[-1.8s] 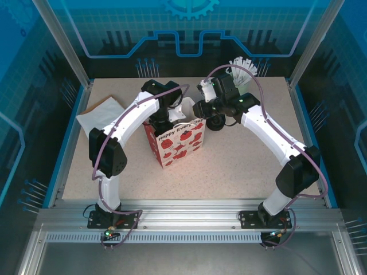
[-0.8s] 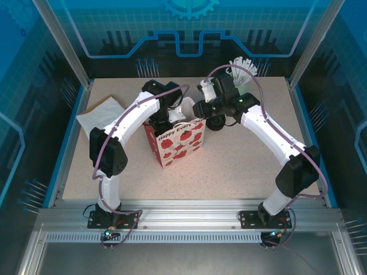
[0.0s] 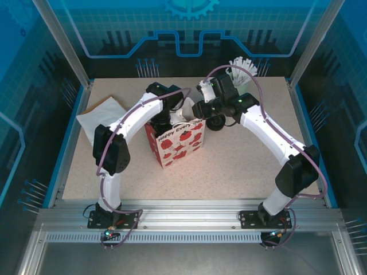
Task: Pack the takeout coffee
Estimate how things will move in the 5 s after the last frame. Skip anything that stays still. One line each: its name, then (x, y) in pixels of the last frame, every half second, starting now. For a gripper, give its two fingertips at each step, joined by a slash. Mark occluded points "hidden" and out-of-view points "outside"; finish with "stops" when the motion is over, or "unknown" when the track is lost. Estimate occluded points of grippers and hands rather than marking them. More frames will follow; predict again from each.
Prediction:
robot's left gripper: (160, 134)/(168, 144) (161, 135)/(168, 144) (161, 136)/(168, 145) (161, 137)/(169, 146) (162, 136)/(170, 145) (162, 136)/(170, 145) (162, 135)/(172, 146) (162, 133)/(172, 145) (163, 127)/(173, 140) (163, 120)/(174, 133) (163, 112)/(174, 126)
robot's right gripper: (194, 111)/(199, 109) (194, 111)/(198, 110) (193, 112)/(198, 110) (193, 112)/(197, 110) (192, 112)/(199, 110) (193, 111)/(202, 108) (195, 110)/(205, 106) (196, 109)/(206, 105) (198, 110)/(207, 106) stops

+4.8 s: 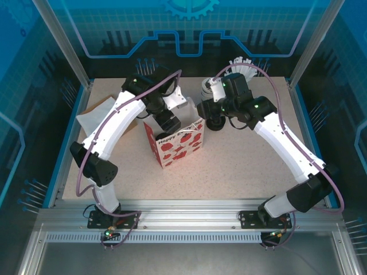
white paper-wrapped straw: (244, 80) (244, 80) (244, 80) (244, 80) (244, 80) (243, 80) (244, 79) (253, 76) (210, 101) (201, 108) (192, 115)
robot's left gripper: (164, 114)/(175, 128) (164, 104)/(176, 118) (173, 92)/(187, 96) (177, 92)/(190, 95) (177, 92)/(189, 95) (176, 95)/(189, 98) (172, 98)/(185, 102) (161, 106)/(176, 111) (145, 112)/(162, 116) (144, 115)/(161, 120) (144, 116)/(161, 121)
robot's right gripper: (199, 108)/(209, 105) (204, 106)/(216, 102) (231, 90)/(245, 89) (248, 83)/(258, 85) (248, 75)/(254, 77) (247, 78)/(249, 79) (252, 71)/(253, 72) (270, 67)/(271, 68) (224, 84)/(225, 83) (197, 95)/(199, 94) (185, 106)/(190, 103)

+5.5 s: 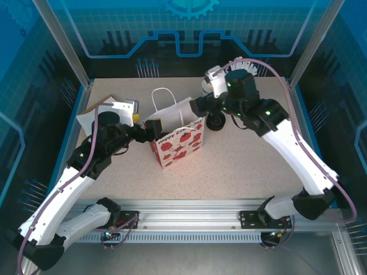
robot's left gripper: (139, 116)/(159, 120) (122, 114)/(144, 112) (89, 122)/(107, 109) (97, 130)/(115, 123) (104, 130)/(117, 129) (106, 130)/(117, 129) (108, 132)/(116, 131) (108, 130)/(113, 129) (109, 129)/(109, 129) (95, 112)/(95, 112) (109, 121)/(109, 121)
robot's right gripper: (194, 101)/(215, 89) (209, 113)/(231, 103) (211, 123)/(229, 116) (206, 130)/(223, 122) (204, 132)/(220, 124) (203, 133)/(219, 125) stops

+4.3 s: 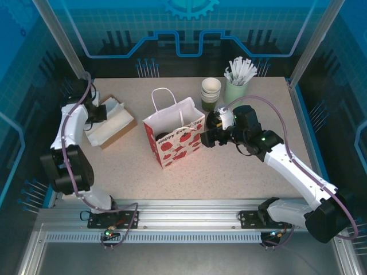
white paper napkin: (102, 119) (104, 123) (107, 128) (110, 133) (110, 135) (109, 135) (107, 134) (106, 134) (110, 113) (115, 88) (154, 91)
robot's left gripper: (100, 119)/(100, 119) (101, 116)/(101, 116) (108, 123)/(111, 123) (102, 126)/(117, 124) (117, 135)/(134, 134) (121, 137)/(135, 137) (121, 137)/(129, 137) (123, 136)/(125, 136) (111, 116)/(111, 116) (111, 93)/(112, 93) (163, 104)/(163, 104)
robot's right gripper: (201, 135)/(217, 127) (201, 135)/(217, 127) (201, 135)/(217, 127) (201, 135)/(217, 127) (201, 135)/(217, 127) (201, 135)/(217, 127) (201, 136)/(217, 127) (201, 136)/(216, 128) (201, 137)/(216, 128) (202, 136)/(218, 127) (209, 134)/(227, 124)

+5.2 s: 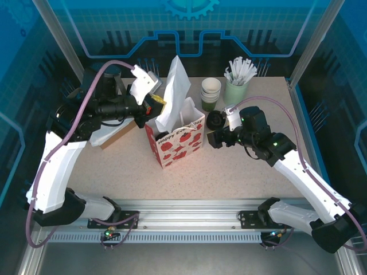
white paper napkin: (173, 95) (173, 100) (178, 109) (172, 112) (174, 116) (175, 118) stops
robot's left gripper: (166, 103)/(166, 104) (168, 108)/(168, 108) (166, 113)/(166, 113) (157, 114)/(158, 114) (162, 114)/(162, 114) (166, 111)/(171, 117) (153, 113)/(167, 126) (169, 119)/(171, 121) (163, 119)/(164, 119) (159, 113)/(170, 119) (170, 112)/(172, 113)

